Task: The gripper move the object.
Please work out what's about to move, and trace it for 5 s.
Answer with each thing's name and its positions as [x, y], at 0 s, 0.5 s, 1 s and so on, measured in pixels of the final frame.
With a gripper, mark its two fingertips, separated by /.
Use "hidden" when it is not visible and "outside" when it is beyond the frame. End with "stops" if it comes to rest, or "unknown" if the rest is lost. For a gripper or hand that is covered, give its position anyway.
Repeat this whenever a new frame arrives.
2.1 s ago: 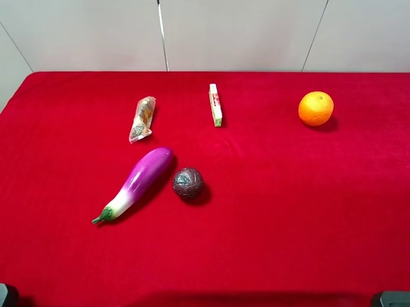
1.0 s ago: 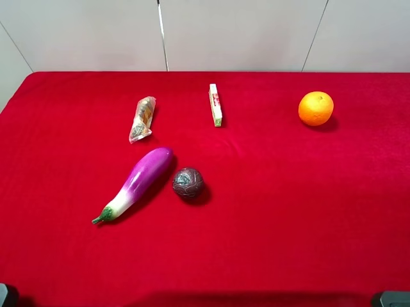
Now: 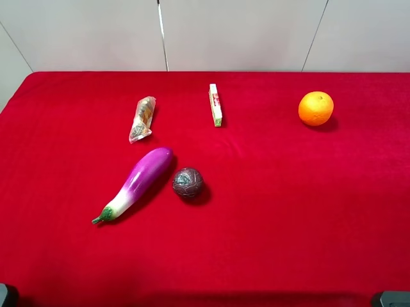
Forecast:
clear wrapped snack packet: [142, 120] [142, 120] [142, 120] [142, 120] [142, 120] [142, 120] [142, 120] [143, 119] [141, 114] [137, 102] [129, 87]
black robot gripper: outside [1, 118]/[20, 109] [19, 99]/[80, 93] [69, 96]/[122, 96] [99, 105]/[147, 104] [113, 116]/[156, 115] [124, 125]/[160, 123] [135, 124]/[150, 123] [135, 118]/[146, 117] [130, 106]/[142, 105] [123, 93]/[136, 92]

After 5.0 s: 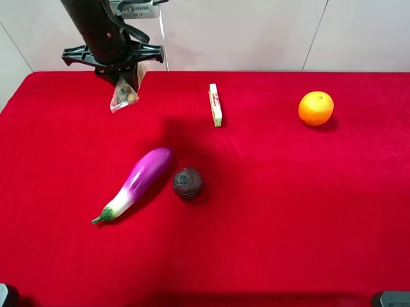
clear wrapped snack packet: [129, 86] [155, 100] [181, 113] [200, 131] [216, 152] [231, 172] [236, 185] [237, 194] [232, 196] [228, 196] [229, 198]
black robot gripper: [122, 91]/[136, 91] [148, 104]/[161, 106] [174, 117]/[185, 121] [194, 133]/[204, 138] [209, 152]/[219, 157] [224, 171]/[234, 177] [230, 183]/[239, 189] [231, 192]/[240, 197] [227, 193]/[236, 199] [221, 192]/[234, 200] [212, 185]/[244, 207]

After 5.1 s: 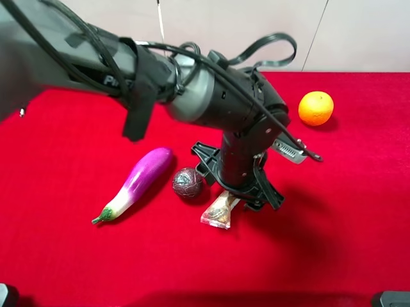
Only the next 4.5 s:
black robot gripper: [209, 183]/[246, 209] [214, 167]/[256, 193] [199, 148]/[252, 181] [173, 126]/[240, 170] [98, 97]/[194, 146] [39, 115]/[113, 146] [0, 173]/[10, 168] outside outside outside

